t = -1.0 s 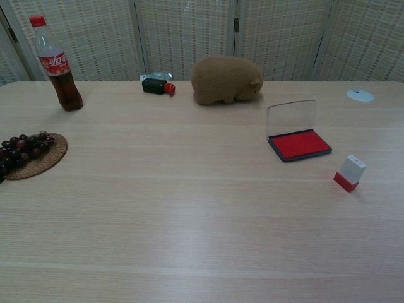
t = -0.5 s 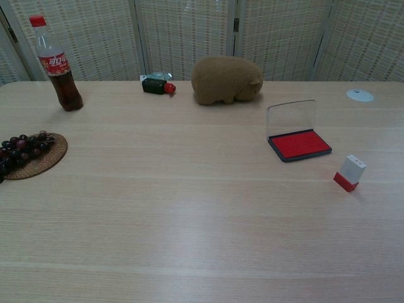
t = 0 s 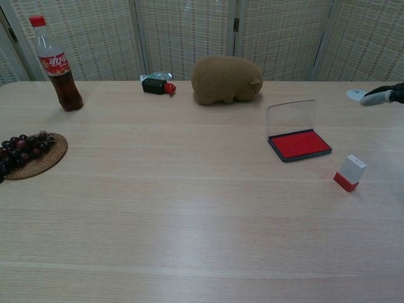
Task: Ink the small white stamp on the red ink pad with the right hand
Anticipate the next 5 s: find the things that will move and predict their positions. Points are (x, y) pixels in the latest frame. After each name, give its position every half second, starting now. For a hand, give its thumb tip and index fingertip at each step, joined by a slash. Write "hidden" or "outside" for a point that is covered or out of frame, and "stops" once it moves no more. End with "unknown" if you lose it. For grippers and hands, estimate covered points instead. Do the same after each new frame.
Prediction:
small white stamp with red base: (350, 173) (350, 173) (350, 173) (350, 173) (350, 173) (352, 175) (355, 172) (347, 139) (319, 130) (314, 131) (311, 134)
right robot hand: (403, 163)/(361, 103) (396, 181)/(340, 140) (381, 181)/(334, 148) (376, 181)/(338, 152) (371, 180)/(339, 155) (366, 179)/(345, 161) (366, 174)/(352, 158) (357, 141)/(344, 124) (327, 131)/(317, 117) (321, 131)/(311, 117) (318, 133)/(308, 120)

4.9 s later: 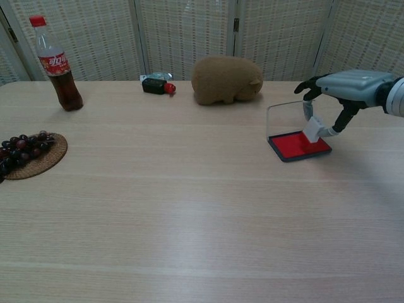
small white stamp with red base: (311, 133) (309, 135) (308, 138) (307, 139) (306, 139) (305, 133) (310, 117) (340, 152) (334, 168) stops
right robot hand: (318, 133)/(309, 120) (316, 135)/(307, 121) (314, 138)/(306, 124) (313, 139)/(303, 126) (312, 140)/(303, 127) (312, 133)/(302, 120) (318, 119)/(307, 105) (350, 154)/(335, 138) (343, 169)/(330, 153) (342, 170)/(329, 155) (345, 170)/(313, 138)

